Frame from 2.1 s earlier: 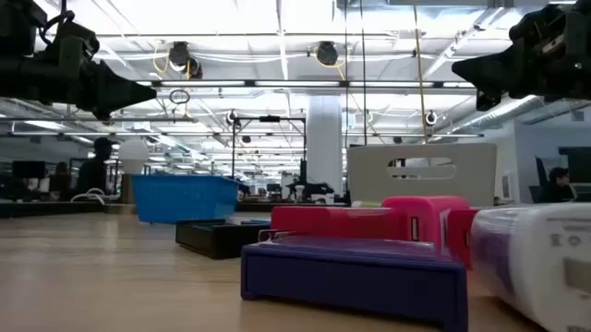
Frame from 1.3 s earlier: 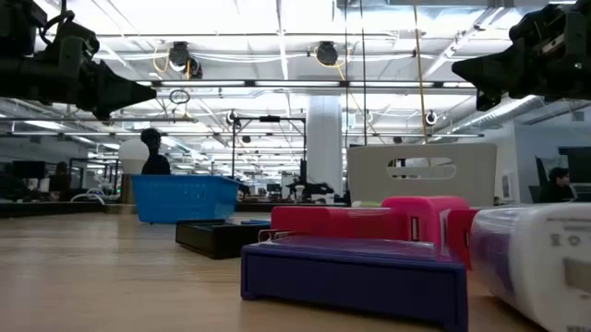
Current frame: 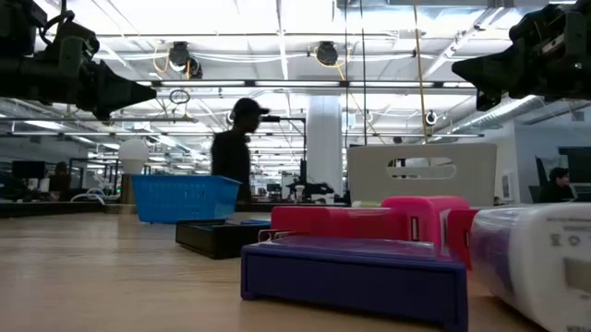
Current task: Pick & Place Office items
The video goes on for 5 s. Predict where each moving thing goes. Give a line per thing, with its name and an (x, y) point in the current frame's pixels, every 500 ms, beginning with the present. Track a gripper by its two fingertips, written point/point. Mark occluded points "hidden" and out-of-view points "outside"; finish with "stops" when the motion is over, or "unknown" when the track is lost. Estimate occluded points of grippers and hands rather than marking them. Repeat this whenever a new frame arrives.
robot's left gripper: (155, 93)/(155, 93) (155, 93)/(155, 93) (155, 93)/(155, 93) (155, 93)/(155, 93) (153, 58)/(153, 57) (151, 60)/(151, 59) (158, 89)/(158, 89) (152, 86)/(152, 85) (151, 91)/(150, 90) stops
robot's right gripper: (452, 92)/(452, 92) (452, 92)/(452, 92) (452, 91)/(452, 91) (452, 92)/(452, 92) (451, 92)/(451, 92) (451, 92)/(451, 92) (449, 87)/(449, 87) (445, 84)/(445, 84) (443, 59)/(438, 60) (458, 58)/(425, 71) (492, 75)/(439, 103)

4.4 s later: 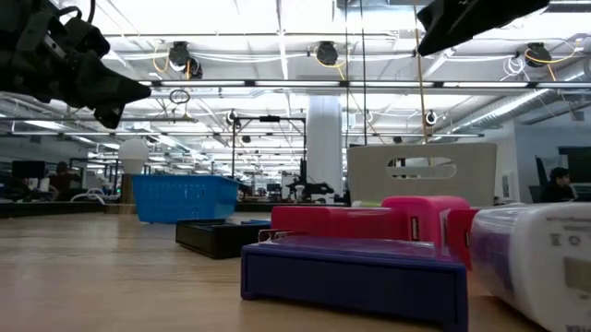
red plastic box: (499, 240) (499, 240) (499, 240) (499, 240) (499, 240) (499, 240) (501, 207) (513, 78) hidden (450, 9) (466, 33)
robot's right gripper: (447, 50)/(420, 62) (484, 76)/(438, 97) (537, 110)/(447, 137) (532, 147)/(445, 158) (567, 202)/(461, 202) (580, 279)/(465, 257) (567, 284)/(478, 266) outside/(425, 28) outside (461, 13)/(445, 31) (472, 49)/(456, 63)

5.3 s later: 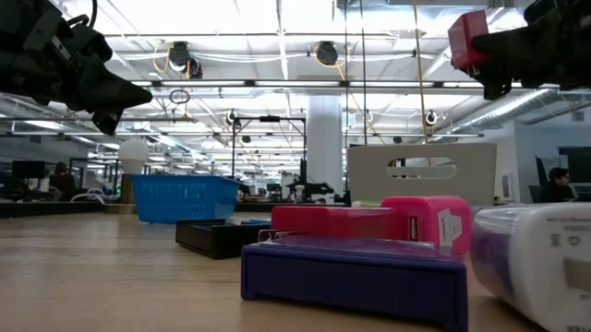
red plastic box: (472, 41) (455, 30) (411, 58) (407, 126) hidden hidden hidden hidden hidden hidden hidden
robot's left gripper: (151, 97)/(151, 96) (151, 97)/(151, 96) (151, 97)/(151, 96) (151, 97)/(151, 96) (151, 97)/(151, 96) (151, 97)/(151, 96) (151, 99)/(151, 98) (152, 94)/(151, 94) (151, 86)/(151, 85) (158, 85)/(157, 84) (198, 99)/(197, 98)
robot's right gripper: (471, 53)/(455, 66) (447, 36)/(440, 48) (398, 63)/(395, 66) (415, 150)/(399, 146) (427, 203)/(406, 196) (425, 214)/(400, 204) (420, 175)/(396, 166) (403, 20)/(398, 28) (439, 45)/(438, 46) (442, 81)/(442, 81) (443, 76)/(442, 76)

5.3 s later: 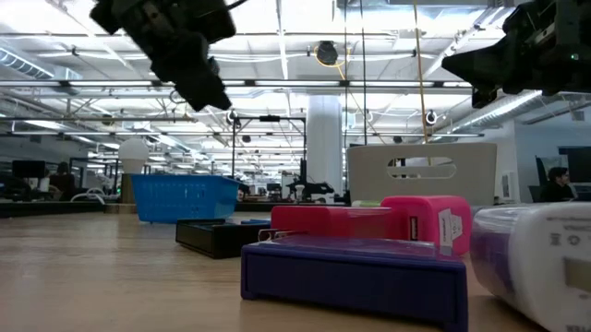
small blue stapler: (248, 230) (248, 230) (248, 230) (248, 230) hidden hidden hidden hidden hidden hidden (267, 223)
robot's left gripper: (231, 106)/(230, 104) (274, 123)/(246, 96) (290, 191)/(268, 183) (298, 195)/(272, 190) (291, 233)/(263, 235) (297, 228)/(282, 229) (299, 219)/(281, 224) (333, 184)/(284, 200) (333, 201)/(301, 206) (303, 223)/(288, 225) (253, 231)/(247, 232)
robot's right gripper: (444, 75)/(444, 75) (459, 64)/(459, 64) (459, 64)/(459, 64) (459, 61)/(459, 61) (459, 59)/(459, 59) (459, 60)/(459, 60) (459, 60)/(459, 60) (459, 61)/(459, 61) (459, 63)/(459, 63) stops

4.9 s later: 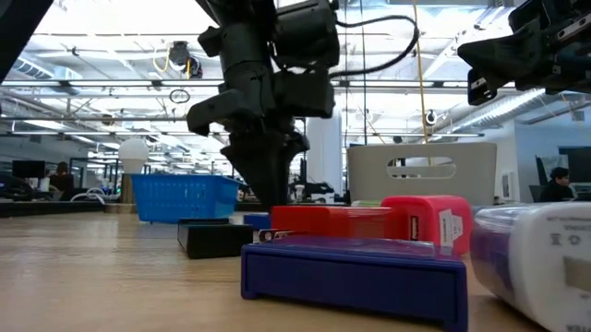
small blue stapler: (269, 223) (259, 223) (256, 222) (256, 222) (256, 222) (240, 150) (224, 77) (209, 5) (179, 48) (165, 83) (163, 93)
robot's left gripper: (259, 231)/(251, 232) (261, 213)/(258, 212) (270, 188)/(259, 189) (280, 203)/(256, 209) (275, 226)/(254, 232) (264, 218)/(253, 220) (278, 54)/(277, 46) (221, 8)/outside (186, 48)/(183, 36) (176, 79)/(173, 70) (169, 105)/(165, 99)
robot's right gripper: (458, 67)/(458, 67) (458, 66)/(458, 66) (459, 70)/(459, 70) (459, 73)/(459, 73) (458, 76)/(458, 76) (458, 77)/(458, 77) (458, 76)/(458, 76) (458, 76)/(458, 76) (458, 75)/(458, 75) (458, 84)/(458, 84) (458, 85)/(458, 85)

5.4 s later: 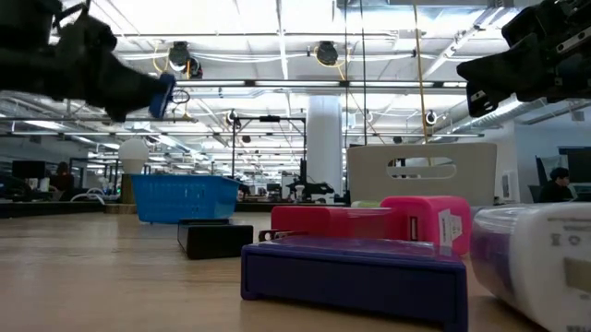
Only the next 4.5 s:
small blue stapler: (163, 96) (174, 134) (186, 172) (196, 204) hidden hidden hidden hidden hidden hidden
robot's left gripper: (172, 94)/(169, 86) (185, 68)/(190, 63) (209, 165)/(213, 166) (209, 199)/(213, 202) (207, 203)/(214, 206) (228, 99)/(229, 92) outside (173, 23)/(173, 23) (162, 50)/(162, 49) (161, 89)/(161, 89)

